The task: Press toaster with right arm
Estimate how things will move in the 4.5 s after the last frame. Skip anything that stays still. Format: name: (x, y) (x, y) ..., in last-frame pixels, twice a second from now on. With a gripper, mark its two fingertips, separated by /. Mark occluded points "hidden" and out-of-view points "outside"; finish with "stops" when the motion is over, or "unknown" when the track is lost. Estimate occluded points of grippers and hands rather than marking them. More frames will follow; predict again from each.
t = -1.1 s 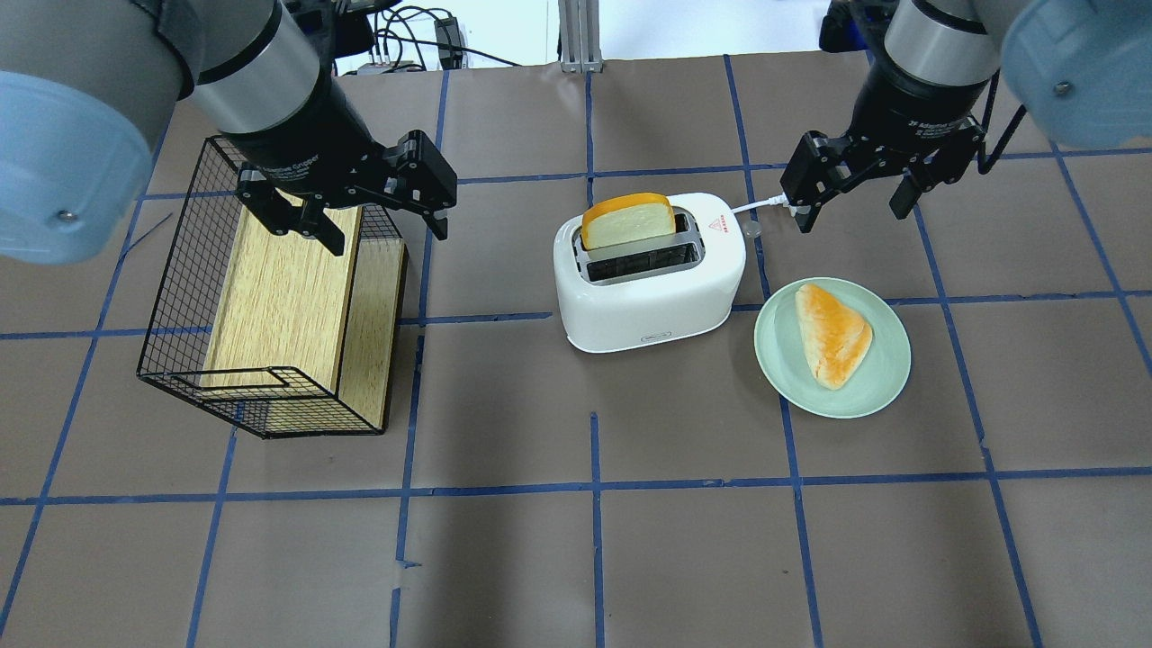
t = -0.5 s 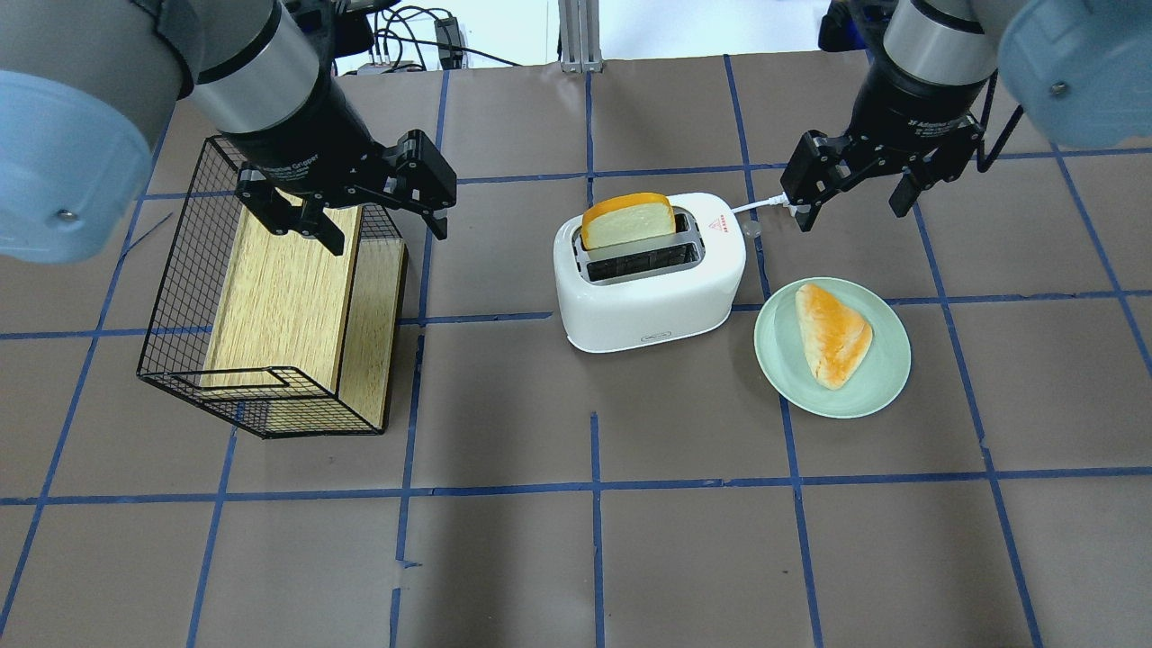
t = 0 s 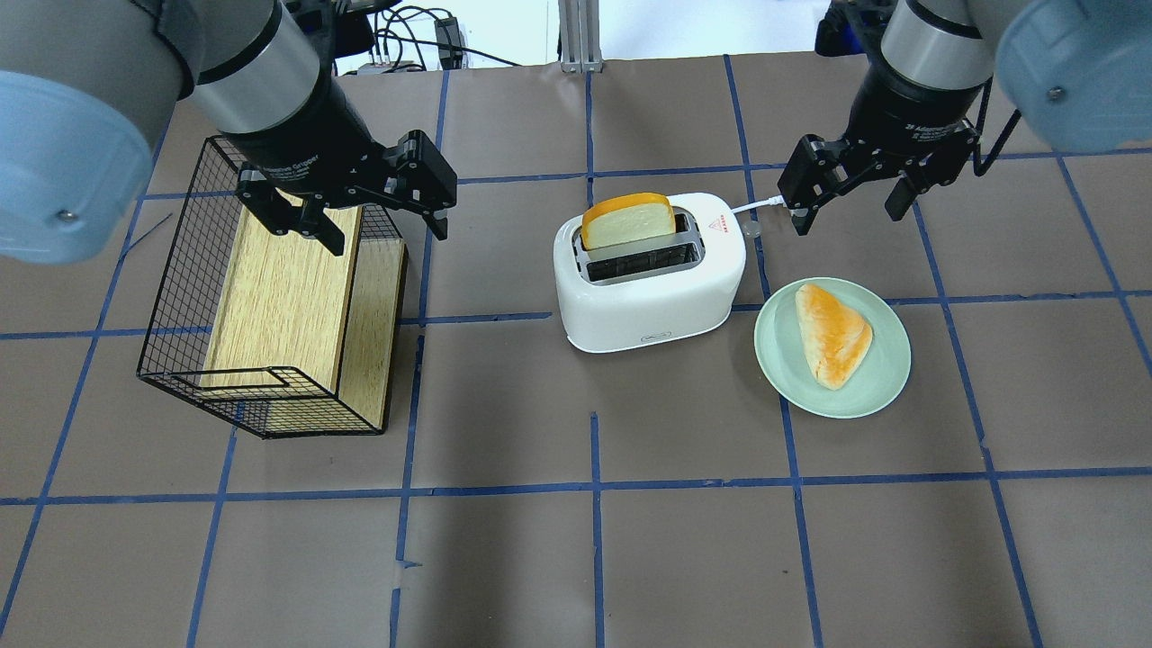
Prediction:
right gripper: (803, 232)/(893, 218) (813, 238)/(853, 235) (811, 241)/(825, 243) (790, 238)/(812, 239) (772, 238)/(799, 239) (764, 244)/(792, 246) stops

